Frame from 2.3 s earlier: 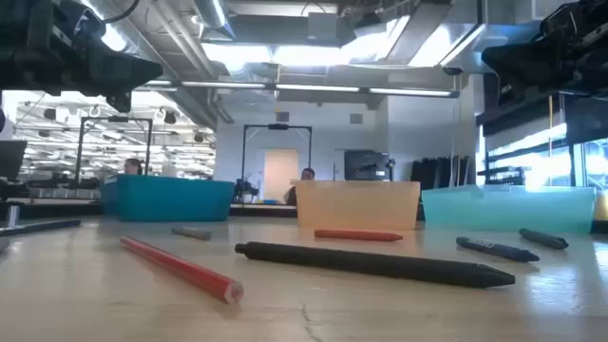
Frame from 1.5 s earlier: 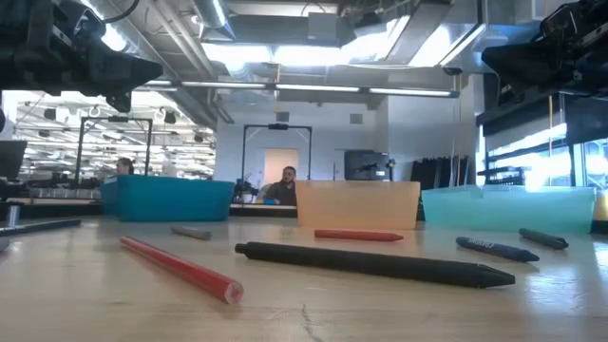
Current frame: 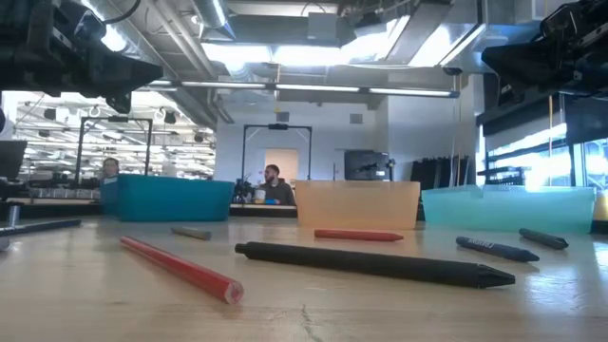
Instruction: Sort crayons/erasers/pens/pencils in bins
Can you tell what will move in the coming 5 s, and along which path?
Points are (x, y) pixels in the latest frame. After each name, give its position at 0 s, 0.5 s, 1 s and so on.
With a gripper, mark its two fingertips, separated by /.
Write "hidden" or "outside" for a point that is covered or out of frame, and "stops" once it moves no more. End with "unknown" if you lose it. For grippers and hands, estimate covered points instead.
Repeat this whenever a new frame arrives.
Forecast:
robot's left gripper: (162, 72)/(162, 72) (158, 28)/(158, 28) (158, 38)/(158, 38) (143, 39)/(143, 39) (135, 55)/(135, 55) (120, 70)/(120, 70) (145, 71)/(145, 71) (169, 114)/(169, 111) (159, 139)/(151, 132) (185, 164)/(169, 161) (201, 224)/(180, 225)
robot's right gripper: (484, 53)/(481, 55) (475, 44)/(473, 47) (450, 104)/(450, 107) (440, 99)/(440, 101) (428, 110)/(429, 111) (400, 110)/(402, 110) (393, 104)/(395, 104) (383, 113)/(390, 117) (362, 103)/(370, 109) (347, 112)/(355, 116) (353, 127)/(360, 130)

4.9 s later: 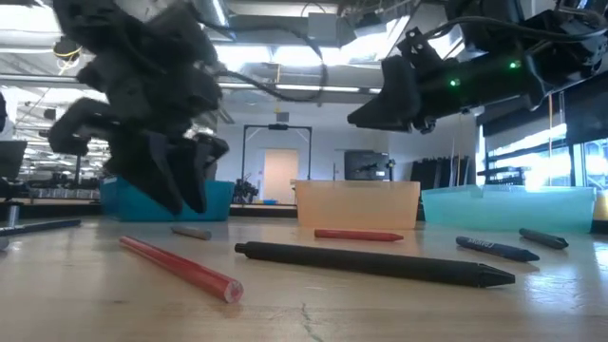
gray crayon: (191, 233) (191, 233) (193, 232) (203, 206) (219, 150) (207, 142) (190, 151) hidden hidden hidden hidden
light gray crayon: (2, 244) (2, 244) (2, 244) (2, 244) (2, 244) (2, 244) (2, 244) (2, 244) (2, 244) (2, 244) (16, 246)
robot's left gripper: (201, 215)/(180, 215) (190, 247)/(171, 249) (183, 248)/(175, 249) (189, 232)/(186, 233) (228, 142)/(227, 143) (208, 144)/(208, 145) (175, 169)/(176, 169) (158, 199)/(160, 199) (153, 207)/(158, 211) (163, 152)/(164, 151) (83, 157)/(54, 151)
robot's right gripper: (350, 122)/(357, 125) (355, 130)/(362, 132) (355, 132)/(362, 133) (356, 131)/(364, 132) (357, 129)/(365, 130) (363, 126)/(372, 127) (363, 124)/(372, 126) (362, 119)/(371, 121) stops

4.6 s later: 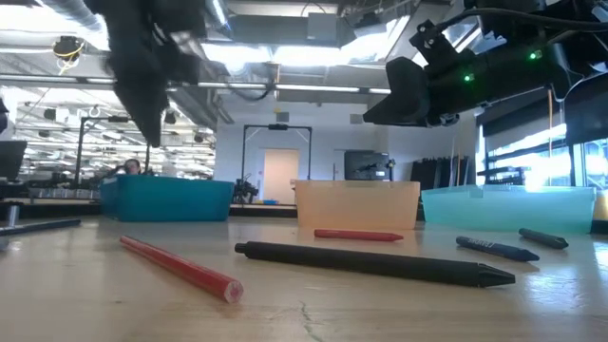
light gray crayon: (2, 244) (20, 246) (38, 248) (22, 250) (14, 252) (25, 249) (144, 160) (198, 120) (183, 139) (162, 172) hidden
robot's left gripper: (155, 147)/(153, 144) (57, 167)/(17, 161) (3, 251)/outside (22, 242)/outside (12, 268)/outside (10, 262)/(6, 263) (150, 150)/(149, 150) (188, 124)/(188, 124) (173, 142)/(174, 143) (154, 171)/(154, 172) (137, 203)/(138, 203)
robot's right gripper: (365, 119)/(374, 120) (363, 120)/(372, 122) (364, 122)/(373, 123) (362, 123)/(371, 126) (362, 123)/(370, 126) (363, 126)/(371, 129) (363, 126)/(371, 129) (363, 126)/(371, 128) (363, 126)/(371, 129) (367, 135)/(376, 136) (368, 137)/(377, 138)

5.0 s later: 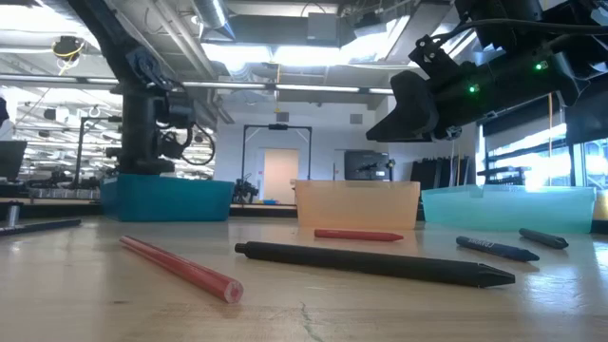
red crayon: (358, 235) (358, 235) (358, 235) (358, 235) (358, 235) (358, 235) (358, 235) (344, 223) (327, 208) (301, 183) (238, 119)
robot's left gripper: (137, 203)/(138, 203) (140, 210)/(141, 211) (138, 189)/(142, 192) (135, 149)/(134, 151) (190, 141)/(186, 141) (317, 182)/(313, 183) (350, 231)/(345, 235) (338, 239)/(335, 241) (332, 238)/(332, 238) (281, 174)/(281, 174) (226, 104)/(226, 104)
robot's right gripper: (368, 137)/(377, 138) (368, 137)/(377, 139) (369, 137)/(377, 139) (369, 137)/(378, 138) (366, 133)/(375, 135) (411, 90)/(422, 89) (417, 89)/(428, 88) stops

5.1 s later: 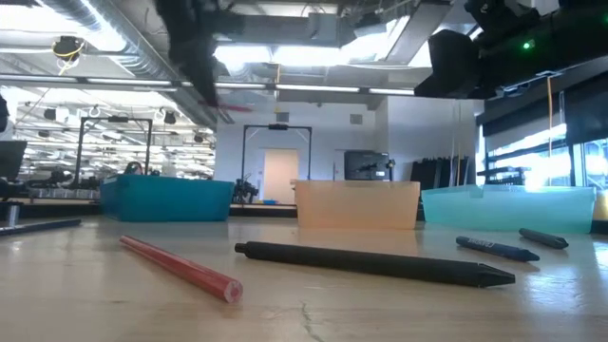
red crayon: (225, 106) (160, 173) hidden hidden hidden hidden hidden hidden hidden hidden hidden
dark blue crayon: (497, 249) (497, 249) (497, 249) (497, 249) (497, 249) (497, 249) (497, 249) (497, 249) (497, 249) (510, 252) (507, 251)
robot's left gripper: (213, 107)/(214, 108) (150, 170)/(151, 171) (138, 196)/(139, 197) (134, 202)/(139, 206) (212, 139)/(218, 140) (354, 57)/(357, 45) (430, 143)/(432, 144) (468, 148)/(457, 157) (490, 156)/(480, 164) (482, 238)/(467, 246) (449, 266)/(436, 270)
robot's right gripper: (416, 93)/(427, 93) (416, 93)/(428, 94) (414, 94)/(426, 95) (414, 95)/(425, 96) (414, 101)/(425, 102) (430, 78)/(443, 80) (444, 44)/(456, 50) (453, 3)/(463, 6) outside outside outside

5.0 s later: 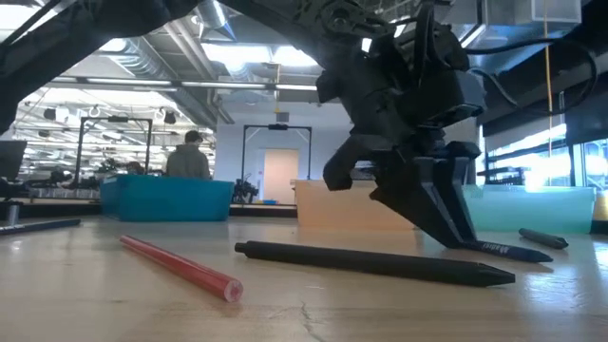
dark blue crayon: (507, 251) (505, 250) (513, 248) (465, 237) (404, 224) (365, 206) (275, 161) (198, 135) (157, 179) hidden hidden
robot's left gripper: (449, 266)/(436, 270) (434, 268)/(429, 270) (433, 272)/(432, 272) (435, 253)/(435, 253) (349, 214)/(349, 214) (327, 189)/(327, 189) (246, 151)/(246, 151) (174, 130)/(174, 130) (135, 178)/(135, 178) (132, 199)/(134, 202) (138, 185)/(142, 188)

